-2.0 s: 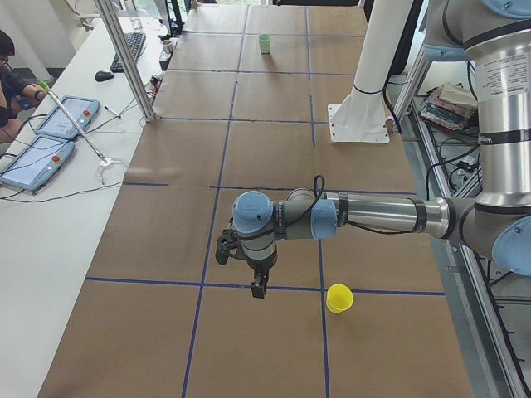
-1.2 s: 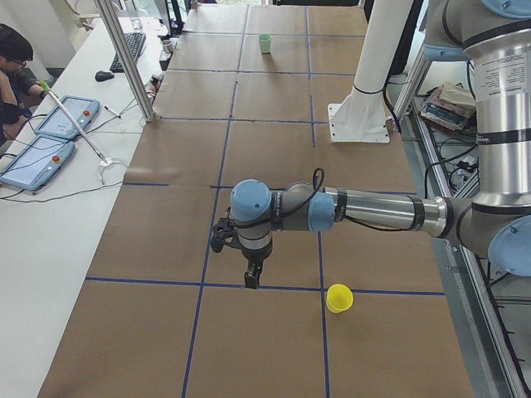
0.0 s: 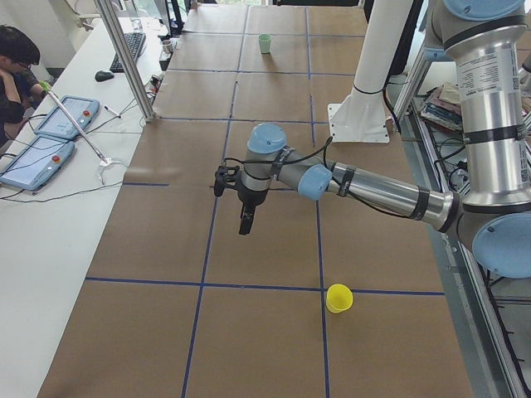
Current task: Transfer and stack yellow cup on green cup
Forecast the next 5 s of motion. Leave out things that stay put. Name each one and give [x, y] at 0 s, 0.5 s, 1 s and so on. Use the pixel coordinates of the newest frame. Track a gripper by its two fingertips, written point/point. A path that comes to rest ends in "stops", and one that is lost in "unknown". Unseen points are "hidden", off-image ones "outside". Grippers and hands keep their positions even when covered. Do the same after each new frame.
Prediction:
yellow cup: [339, 298] [339, 298] [339, 298] [339, 298] [339, 298] [339, 298] [339, 298] [339, 300] [338, 301] [338, 303] [295, 305]
robot's left gripper: [244, 233]/[247, 210] [260, 238]/[252, 219] [275, 256]/[257, 239] [295, 273]/[269, 260] [327, 274]/[299, 268] [350, 282]/[323, 278] [353, 295]/[325, 291] [353, 305]/[325, 301] [349, 312]/[328, 309] [346, 315]/[324, 312] [304, 322]/[281, 317]

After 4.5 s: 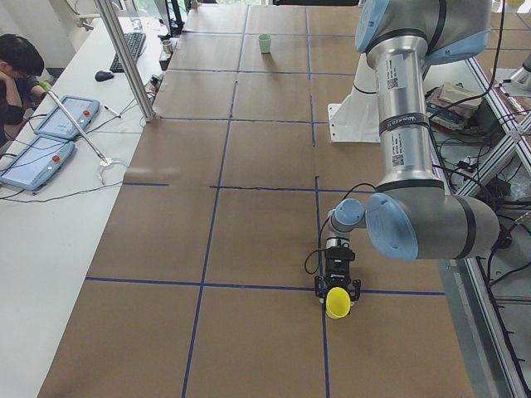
yellow cup: [338, 303] [295, 305] [251, 307] [218, 274] [185, 241] [180, 197] [191, 147] [202, 98] [214, 91] [227, 85] [235, 81]
robot's left gripper: [346, 315]/[324, 312] [304, 322]/[281, 317] [258, 324]/[237, 314] [200, 311]/[184, 295] [175, 270]/[172, 249] [160, 189]/[167, 169] [162, 118]/[173, 103] [204, 109]/[212, 97] [226, 99]/[232, 89] [229, 87]/[233, 79] [229, 90]/[232, 82]
robot's right gripper: [277, 8]/[275, 2] [277, 8]/[276, 2] [277, 9]/[276, 3] [277, 9]/[276, 3] [277, 9]/[276, 3] [277, 9]/[276, 3] [274, 8]/[273, 2] [263, 9]/[261, 3] [251, 20]/[251, 15] [239, 32]/[243, 26] [226, 45]/[232, 38]

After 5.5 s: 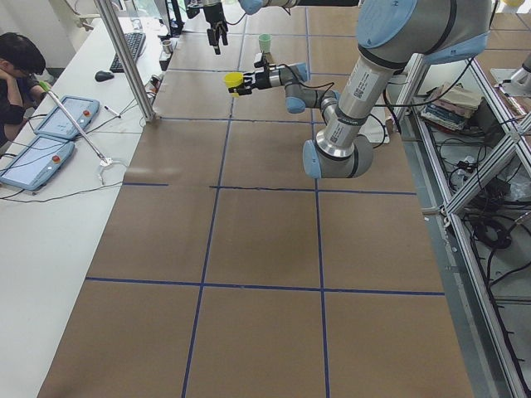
yellow cup: [235, 83] [235, 83] [235, 83] [235, 83] [235, 83] [235, 83] [235, 83] [229, 74] [222, 66] [215, 51] [223, 37]
robot's left gripper: [229, 91]/[232, 83] [230, 91]/[232, 83] [230, 92]/[232, 84] [230, 92]/[232, 84] [230, 91]/[232, 83] [230, 92]/[232, 84] [230, 92]/[233, 84] [231, 96]/[235, 85] [231, 103]/[235, 92] [228, 102]/[233, 93] [206, 100]/[213, 89]
robot's right gripper: [220, 58]/[227, 49] [223, 72]/[229, 62] [231, 81]/[234, 70] [234, 82]/[236, 72] [236, 83]/[238, 74] [237, 82]/[238, 77] [237, 80]/[237, 80] [236, 78]/[236, 78] [223, 58]/[223, 57] [217, 40]/[217, 40] [228, 31]/[229, 31]

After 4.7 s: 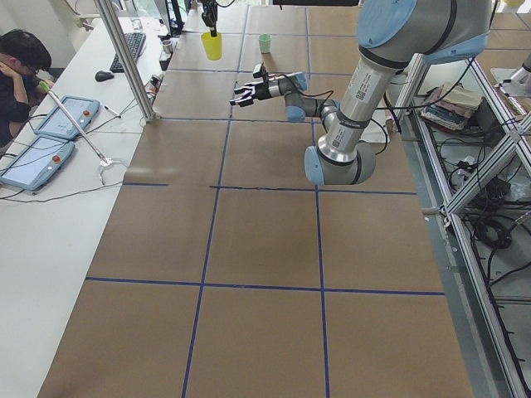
yellow cup: [212, 46] [228, 33] [244, 21] [255, 15] [260, 17] [263, 22] [263, 29] [264, 37] stops
robot's left gripper: [223, 100]/[228, 90] [197, 105]/[205, 93] [181, 126]/[190, 114] [192, 149]/[200, 137] [208, 169]/[214, 152] [212, 167]/[216, 149] [212, 165]/[216, 147] [213, 165]/[217, 147] [215, 166]/[219, 148] [214, 191]/[224, 173] [217, 246]/[230, 223]
robot's right gripper: [220, 38]/[220, 38] [234, 27]/[234, 26] [246, 15]/[246, 15] [254, 10]/[254, 9] [260, 12]/[260, 12] [261, 17]/[261, 17] [263, 24]/[263, 24] [264, 27]/[264, 27] [265, 29]/[262, 23] [266, 15]/[265, 8] [273, 8]/[272, 1]

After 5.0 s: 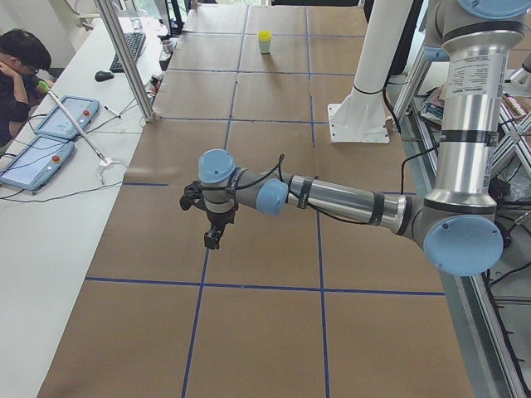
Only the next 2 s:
robot's left gripper: [217, 246]/[230, 223] [251, 292]/[258, 264] [260, 298]/[266, 269] [257, 294]/[264, 266] [257, 294]/[265, 265]

